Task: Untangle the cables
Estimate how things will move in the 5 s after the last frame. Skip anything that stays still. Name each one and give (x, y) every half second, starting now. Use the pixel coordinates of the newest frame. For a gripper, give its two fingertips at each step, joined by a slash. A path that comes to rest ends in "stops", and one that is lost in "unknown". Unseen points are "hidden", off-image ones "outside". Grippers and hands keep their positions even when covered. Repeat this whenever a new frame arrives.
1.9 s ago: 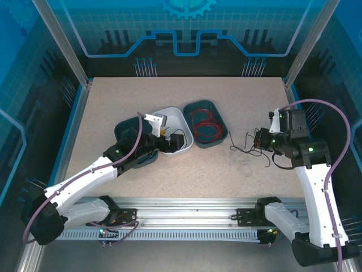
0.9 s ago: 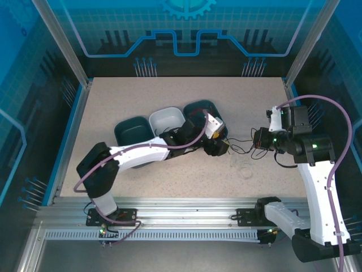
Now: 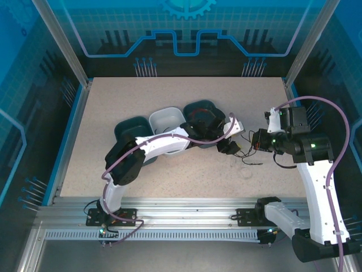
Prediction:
black cable: (245, 152) (244, 153) (243, 155) (236, 150) (231, 147) (209, 147) (199, 138) (184, 129) (172, 123) (173, 131) (170, 132)
black cable: (247, 145) (246, 146) (245, 147) (247, 145) (252, 143) (259, 151) (262, 139) (263, 142) (264, 144) (262, 145) (258, 144)
white cable: (240, 161) (240, 161) (240, 161) (240, 161) (240, 161) (228, 170) (209, 168) stops
white cable: (243, 168) (243, 168) (243, 168) (243, 168) (243, 168) (231, 174) (212, 169) stops
robot's left gripper: (235, 136)/(240, 148) (239, 131)/(243, 145) (241, 131)/(244, 146) (240, 140)/(240, 141) (230, 138)/(230, 139) (207, 125)/(207, 126) (196, 121)/(197, 122) (185, 112)/(186, 113) (168, 113)/(169, 113) (165, 122)/(166, 122) (154, 121)/(154, 121)
robot's right gripper: (253, 140)/(253, 140) (253, 141)/(253, 141) (251, 141)/(251, 141) (256, 141)/(256, 141) (275, 142)/(275, 142) (284, 143)/(284, 143) (279, 139)/(279, 139) (277, 139)/(277, 139) (275, 138)/(275, 138) (273, 138)/(273, 138) (270, 138)/(270, 138)

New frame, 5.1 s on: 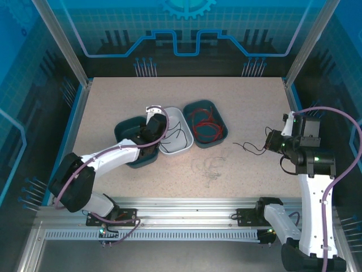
black cable: (170, 132) (170, 125) (170, 124) (170, 127) (170, 128) (171, 129) stops
black cable: (257, 143) (257, 143) (257, 143) (257, 143) (256, 143) (253, 144) (246, 141) stops
robot's left gripper: (153, 120)/(154, 120) (154, 105)/(155, 105) (159, 113)/(160, 113) (163, 121)/(163, 121) (166, 125)/(167, 125) (163, 124)/(176, 126) (161, 112)/(182, 115) (173, 119)/(184, 122) (182, 131)/(189, 133) (183, 135)/(190, 137) (184, 135)/(192, 138)
robot's right gripper: (270, 137)/(270, 137) (269, 137)/(269, 137) (269, 137)/(269, 137) (269, 138)/(269, 138) (268, 138)/(268, 138) (265, 138)/(265, 138) (258, 136)/(258, 136) (255, 133)/(255, 133) stops

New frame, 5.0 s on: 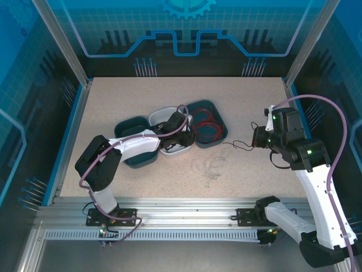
black cable: (244, 140) (244, 140) (244, 140) (244, 140) (244, 140) (243, 140) (230, 126) (201, 114) (175, 115) (169, 121) (171, 126)
robot's left gripper: (184, 135)/(192, 138) (184, 136)/(192, 139) (183, 137)/(191, 139) (184, 139)/(190, 141) (185, 140)/(185, 140) (177, 137)/(177, 137) (172, 134)/(182, 136) (146, 124)/(166, 126) (113, 134)/(136, 132) (113, 137)/(135, 134) (114, 138)/(136, 136)
robot's right gripper: (257, 133)/(257, 133) (257, 133)/(257, 133) (257, 133)/(257, 133) (256, 133)/(256, 133) (256, 133)/(256, 133) (254, 132)/(254, 132) (243, 119)/(243, 119) (213, 103)/(213, 103) (175, 99)/(175, 99) (173, 101)/(173, 101) (174, 108)/(174, 108)

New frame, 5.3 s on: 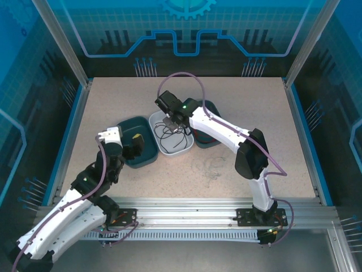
white cable: (208, 168) (208, 168) (208, 168) (208, 168) (208, 168) (208, 168) (208, 168) (208, 168) (208, 169) (206, 162) (205, 154)
white cable: (212, 168) (212, 168) (212, 168) (212, 168) (212, 168) (212, 168) (212, 168) (212, 168) (212, 169) (206, 167) (199, 166)
robot's left gripper: (115, 138)/(137, 136) (118, 138)/(140, 135) (118, 139)/(140, 135) (118, 139)/(140, 135) (135, 139)/(155, 138) (175, 152)/(192, 156) (189, 159)/(206, 162) (193, 166)/(205, 168) (202, 166)/(203, 166) (206, 157)/(206, 157) (203, 141)/(203, 141)
robot's right gripper: (176, 121)/(176, 121) (178, 139)/(178, 139) (176, 142)/(177, 141) (175, 132)/(183, 126) (199, 140)/(219, 132) (231, 146)/(253, 148) (234, 151)/(255, 155) (229, 149)/(250, 153) (224, 153)/(244, 156) (215, 164)/(235, 166) (220, 164)/(240, 166)

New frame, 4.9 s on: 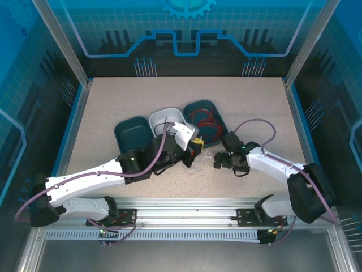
white cable: (205, 155) (210, 151) (222, 148) (213, 138) (154, 127) (135, 128) (134, 136) (134, 144) (133, 151) (133, 151) (134, 145)
robot's left gripper: (202, 143)/(203, 143) (206, 138)/(206, 138) (219, 135)/(219, 135) (206, 121)/(206, 122) (136, 107)/(136, 107) (116, 110)/(116, 110) (119, 116)/(120, 116) (128, 131)/(129, 131) (122, 135)/(141, 131) (120, 149)/(135, 143) (126, 161)/(134, 157)
robot's right gripper: (219, 164)/(239, 166) (226, 158)/(245, 162) (214, 151)/(231, 151) (207, 161)/(225, 160) (210, 159)/(228, 158) (221, 154)/(241, 155) (222, 152)/(243, 154) (221, 154)/(238, 155) (213, 162)/(227, 162) (210, 163)/(223, 163) (210, 163)/(223, 163)

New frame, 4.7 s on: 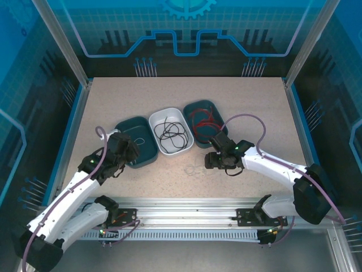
white cable: (199, 168) (199, 168) (199, 168) (199, 168) (201, 168) (207, 164) (212, 152) (215, 142) (216, 138) (216, 136) (220, 135)
robot's left gripper: (122, 153)/(134, 148) (132, 157)/(133, 156) (134, 147)/(139, 145) (123, 146)/(139, 139) (127, 145)/(147, 139) (149, 138)/(168, 139) (165, 142)/(181, 144) (187, 151)/(197, 161) (207, 160)/(213, 175) (214, 154)/(218, 161) (201, 157)/(201, 157)
robot's right gripper: (209, 163)/(223, 163) (211, 164)/(223, 164) (212, 164)/(221, 164) (214, 168)/(220, 169) (215, 170)/(215, 170) (222, 152)/(222, 152) (225, 136)/(225, 136) (227, 130)/(227, 130) (231, 120)/(231, 120) (230, 121)/(230, 121) (245, 119)/(245, 119)

